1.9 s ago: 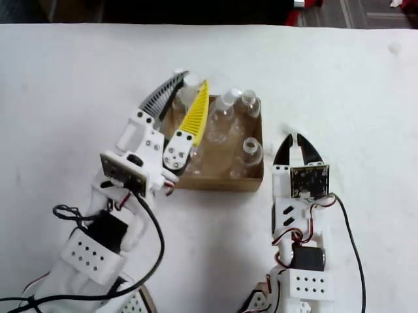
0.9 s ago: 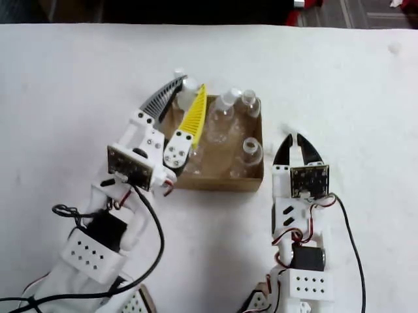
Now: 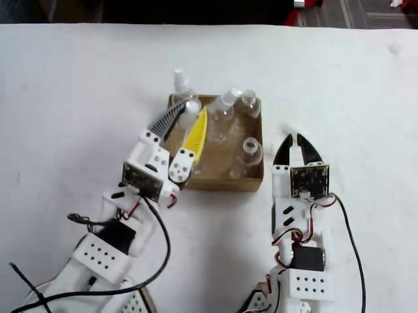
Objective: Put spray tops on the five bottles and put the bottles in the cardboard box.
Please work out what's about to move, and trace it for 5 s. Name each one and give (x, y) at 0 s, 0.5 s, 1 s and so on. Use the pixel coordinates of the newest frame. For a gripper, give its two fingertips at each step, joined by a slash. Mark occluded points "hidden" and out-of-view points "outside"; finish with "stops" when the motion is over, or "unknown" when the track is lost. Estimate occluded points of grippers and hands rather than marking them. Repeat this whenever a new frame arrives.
white spray top: (190, 115) (186, 123) (183, 131) (183, 133) (189, 137) (194, 138) (195, 138) (196, 137) (202, 137) (199, 137) (196, 136)
clear plastic bottle: (193, 158) (193, 158) (193, 158) (193, 158) (195, 157) stops
left gripper: (189, 99)/(205, 106) (184, 108)/(199, 113) (180, 118)/(195, 122) (180, 121)/(196, 125) (182, 123)/(202, 128) (179, 115)/(200, 119) (159, 115)/(179, 114) (159, 120)/(178, 118) (174, 124)/(193, 124) (165, 102)/(185, 102) (143, 64)/(162, 61)

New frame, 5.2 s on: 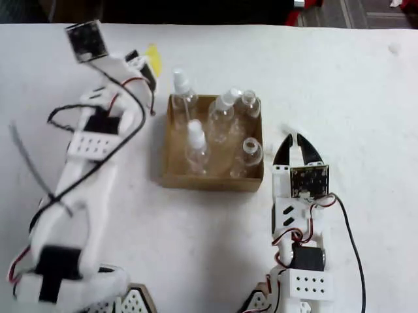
left gripper: (134, 50)/(153, 44) (149, 69)/(168, 64) (159, 72)/(178, 67) (146, 42)/(168, 37) (178, 75)/(207, 72) (98, 112)/(120, 107) (96, 127)/(117, 122) (115, 132)/(136, 128) stops
right gripper: (291, 134)/(298, 133) (291, 134)/(298, 133) (291, 134)/(298, 133) (291, 134)/(298, 133) (291, 134)/(298, 133) (296, 134)/(304, 134) (305, 128)/(325, 127) (325, 113)/(346, 113) (303, 135)/(318, 123) (288, 138)/(301, 125) (289, 138)/(297, 130)

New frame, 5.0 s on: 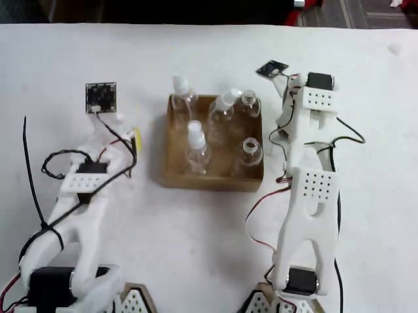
white spray top: hidden hidden hidden hidden (325, 72) (326, 54) (309, 24) (272, 25) (264, 23) (253, 43) hidden
right gripper: (289, 138)/(297, 130) (323, 98)/(330, 91) (337, 86)/(347, 81) (325, 75)/(340, 74) (317, 63)/(335, 66) (317, 40)/(336, 45) (298, 11)/(316, 17) (261, 14)/(280, 15) (254, 13)/(271, 14) (244, 32)/(261, 33) (239, 46)/(259, 45)

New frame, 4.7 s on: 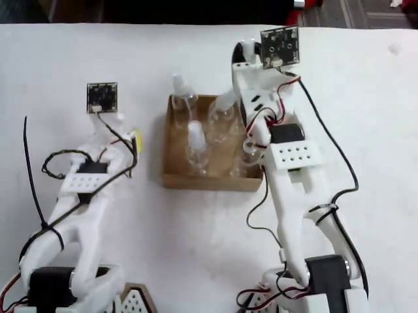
white spray top: (249, 53) hidden hidden hidden (248, 92) stops
white spray top: hidden hidden hidden hidden (273, 150) (273, 150) (273, 150) (274, 149) (290, 145) (312, 139) (312, 139)
right gripper: (240, 42)/(256, 42) (239, 49)/(261, 47) (239, 53)/(266, 50) (255, 50)/(282, 48) (303, 83)/(329, 80) (295, 153)/(313, 139) (275, 157)/(290, 143) (274, 155)/(285, 143) (293, 151)/(301, 143) (318, 146)/(327, 137) (315, 141)/(328, 129)

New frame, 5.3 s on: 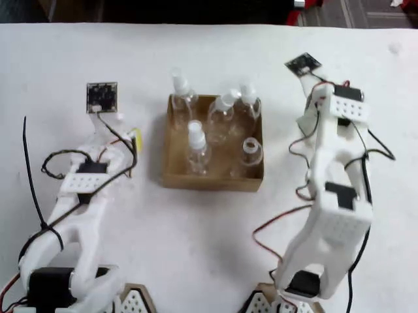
white spray top: (312, 139) hidden hidden hidden hidden hidden (321, 128) (278, 90) (254, 85) (246, 83) (242, 103)
right gripper: (306, 136)/(319, 124) (303, 138)/(313, 129) (310, 128)/(319, 120) (313, 123)/(322, 116) (311, 125)/(322, 119) (311, 126)/(325, 122) (315, 114)/(330, 115) (265, 74)/(284, 68) (242, 70)/(259, 63) (233, 70)/(250, 63) (230, 90)/(246, 84)

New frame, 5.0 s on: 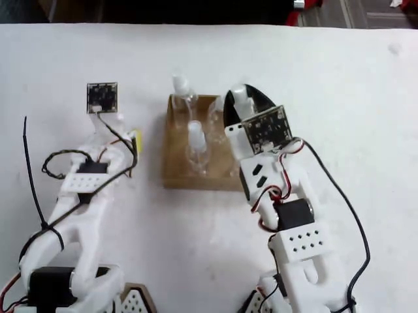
white spray top: (242, 103) (255, 106) (253, 116) (252, 126) (254, 127) (257, 138) (253, 140) stops
left gripper: (118, 131)/(138, 128) (118, 131)/(138, 128) (118, 131)/(138, 128) (118, 131)/(138, 128) (118, 131)/(138, 128) (118, 131)/(138, 128) (118, 131)/(138, 128) (118, 131)/(138, 128) (112, 130)/(132, 127) (104, 128)/(123, 125) (95, 127)/(114, 123)
right gripper: (230, 90)/(246, 84) (245, 92)/(263, 91) (244, 104)/(261, 103) (244, 115)/(259, 115) (245, 116)/(261, 115) (251, 117)/(280, 112) (279, 114)/(292, 113) (284, 108)/(291, 108) (292, 106)/(298, 107) (306, 107)/(312, 109) (320, 109)/(326, 111)

